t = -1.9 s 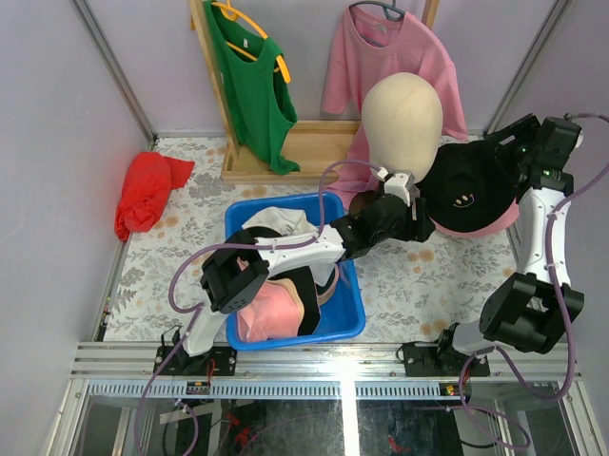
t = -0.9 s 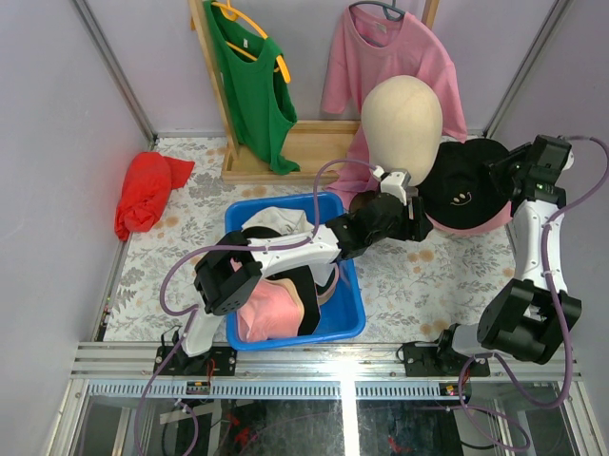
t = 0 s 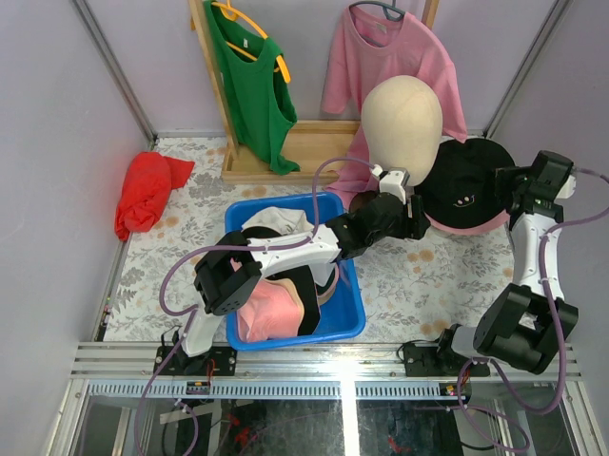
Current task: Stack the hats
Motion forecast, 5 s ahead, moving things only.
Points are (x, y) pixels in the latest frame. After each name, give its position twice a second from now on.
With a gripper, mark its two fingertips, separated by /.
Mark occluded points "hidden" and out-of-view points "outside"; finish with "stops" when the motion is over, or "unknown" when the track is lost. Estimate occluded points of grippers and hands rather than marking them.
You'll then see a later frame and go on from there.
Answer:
robot's left gripper: (407, 217)/(428, 220) (406, 214)/(428, 217) (406, 212)/(428, 215) (407, 210)/(430, 214) (409, 207)/(432, 211) (409, 207)/(432, 211) (408, 208)/(432, 212) (405, 216)/(430, 220) (402, 222)/(428, 225) (404, 230)/(426, 226) (400, 236)/(420, 228)
robot's right gripper: (494, 171)/(494, 171) (495, 175)/(495, 175) (488, 201)/(488, 201) (493, 191)/(493, 191) (499, 178)/(499, 178) (504, 173)/(504, 173) (513, 159)/(507, 173) (517, 158)/(511, 177) (537, 135)/(536, 158) (537, 118)/(542, 140) (530, 116)/(536, 136)

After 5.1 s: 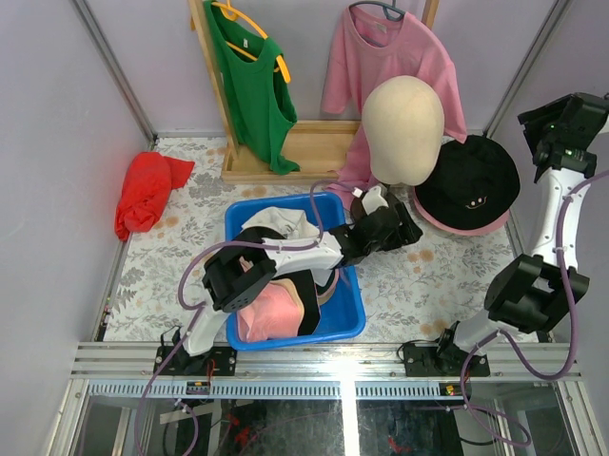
mannequin head with stand: (398, 147) (388, 150) (379, 153) (370, 154) (368, 155) (370, 154) (368, 152) (363, 150) (358, 148) (355, 145) (355, 143)
robot's left gripper: (398, 237)/(420, 231) (374, 242)/(397, 240) (363, 215)/(389, 213) (339, 192)/(367, 189) (310, 185)/(339, 182) (314, 163)/(343, 163) (321, 157)/(350, 160) (315, 156)/(344, 161) (313, 153)/(341, 161) (315, 153)/(343, 165) (313, 149)/(341, 162)
robot's right gripper: (524, 113)/(532, 133) (476, 86)/(489, 100) (427, 104)/(435, 117) (395, 118)/(404, 131) (397, 121)/(406, 134) (394, 126)/(403, 139) (390, 120)/(399, 133) (376, 114)/(385, 126) (370, 111)/(378, 124) (361, 104)/(369, 117) (359, 99)/(366, 113)

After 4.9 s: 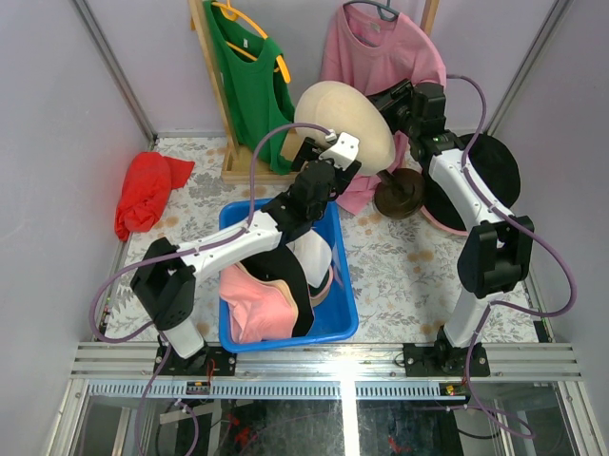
mannequin head with stand: (356, 143) (350, 139) (348, 135) (334, 127) (312, 122) (300, 122) (265, 129) (263, 148) (269, 152) stops
pink T-shirt: (381, 103) (381, 103) (381, 103) (378, 100) (368, 100) (362, 101) (349, 102) (348, 103) (360, 104) (365, 104) (371, 104)
green tank top: (254, 89) (254, 89) (254, 89) (249, 87) (240, 84) (237, 83) (244, 78) stops
robot's left gripper: (315, 150)/(343, 163) (302, 141)/(331, 153) (299, 136)/(329, 147) (287, 128)/(319, 140) (259, 127)/(292, 135) (250, 132)/(283, 140) (245, 119)/(283, 122) (224, 150)/(260, 146) (213, 129)/(249, 121) (237, 159)/(272, 155) (314, 151)/(349, 157)
robot's right gripper: (359, 99)/(366, 113) (359, 97)/(365, 111) (359, 93)/(364, 108) (351, 87)/(355, 103) (329, 99)/(334, 114) (316, 117)/(322, 131) (264, 174)/(274, 185) (257, 167)/(267, 176) (265, 160)/(277, 167) (289, 161)/(305, 166) (390, 123)/(410, 131)

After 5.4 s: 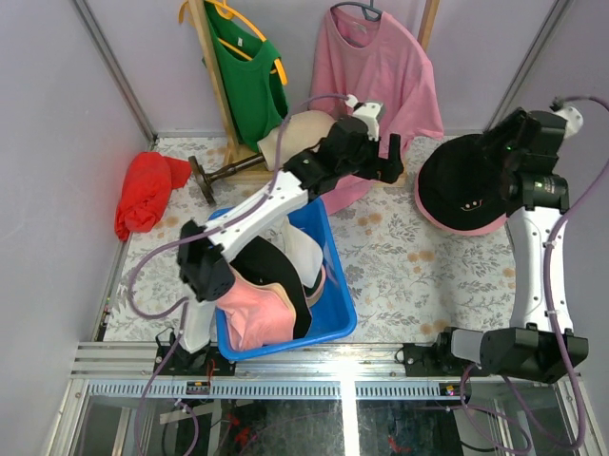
black smiley bucket hat: (469, 182) (469, 182) (469, 182) (465, 182) (457, 180) (449, 179) (442, 178) (435, 178) (427, 180) stops
pink bucket hat: (464, 189) (464, 189) (464, 189) (461, 188) (453, 186) (446, 184) (439, 184) (431, 185) (424, 185) stops
robot's left gripper: (371, 160)/(403, 168) (387, 179)/(416, 181) (394, 175)/(422, 171) (394, 177)/(419, 170) (392, 175)/(416, 167) (386, 176)/(411, 167) (365, 181)/(386, 168) (374, 171)/(387, 157) (371, 179)/(382, 166) (379, 177)/(390, 165) (378, 185)/(392, 173)
robot's right gripper: (486, 134)/(503, 150) (529, 158)/(542, 181) (516, 175)/(525, 196) (511, 174)/(521, 194) (500, 174)/(509, 194) (482, 165)/(494, 183) (470, 168)/(484, 184) (463, 167)/(478, 181) (451, 167)/(467, 179) stops

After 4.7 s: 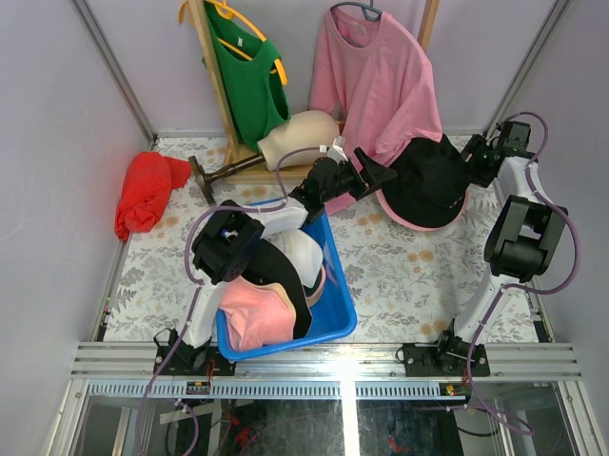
robot's left gripper: (381, 182)/(394, 170) (378, 186)/(392, 174) (382, 183)/(393, 171) (387, 177)/(388, 175) (386, 180)/(386, 180) (384, 187)/(384, 187) stops
robot's right gripper: (449, 167)/(466, 178) (449, 167)/(465, 178) (449, 167)/(465, 178) (447, 166)/(463, 178) (446, 169)/(461, 182) (449, 168)/(462, 183) (451, 166)/(462, 182) (449, 171)/(458, 187) (450, 168)/(458, 185) (447, 169)/(452, 188) (446, 181)/(446, 181)

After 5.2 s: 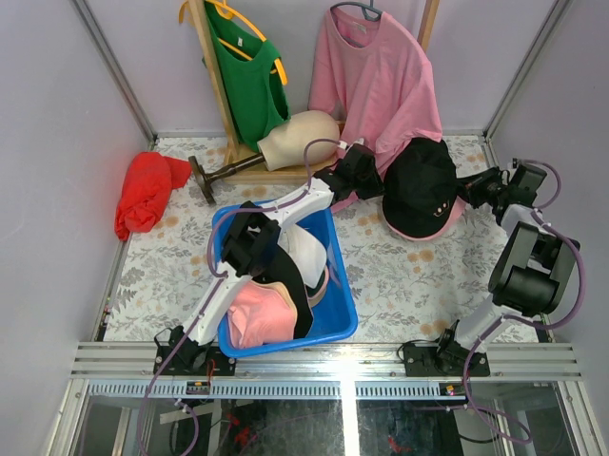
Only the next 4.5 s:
black smiley bucket hat: (420, 187) (421, 187) (421, 189) (422, 194) (421, 207) stops
pink bucket hat: (423, 195) (424, 194) (422, 196) (422, 202) (423, 212) stops
robot's left gripper: (385, 189)/(385, 189) (381, 188)/(381, 188) (383, 189)/(383, 189) (385, 195)/(385, 195) (383, 209)/(383, 209) (366, 215)/(379, 212) (353, 187)/(373, 182) (298, 173)/(321, 165) (234, 200)/(255, 186) (211, 210)/(231, 194)
robot's right gripper: (448, 182)/(448, 182) (455, 188)/(455, 188) (454, 193)/(454, 193) (455, 196)/(455, 196) (458, 212)/(458, 212) (462, 212)/(470, 228) (487, 185)/(496, 204) (397, 108)/(417, 116) (278, 177)/(299, 173) (251, 215)/(271, 207)

